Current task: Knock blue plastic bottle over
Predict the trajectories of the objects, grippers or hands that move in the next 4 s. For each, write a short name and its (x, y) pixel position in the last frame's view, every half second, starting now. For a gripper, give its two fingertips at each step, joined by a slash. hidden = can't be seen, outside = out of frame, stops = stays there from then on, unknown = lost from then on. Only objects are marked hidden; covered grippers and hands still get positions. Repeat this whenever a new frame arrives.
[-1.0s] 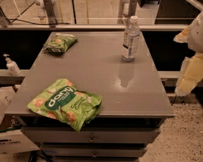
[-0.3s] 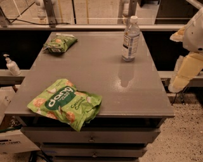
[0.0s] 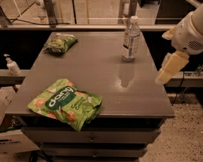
clear plastic bottle with blue and white label: (131, 40) (131, 40) (131, 40) (131, 40) (131, 40) (127, 42) (119, 44) (104, 54) (103, 60)
robot gripper: (159, 82)/(163, 36) (143, 67)/(155, 31) (134, 53)/(150, 26) (129, 52)/(143, 27) (124, 51)/(136, 28) (123, 52)/(133, 30) (122, 53)/(130, 30) (125, 52)/(130, 29) (131, 52)/(135, 28)

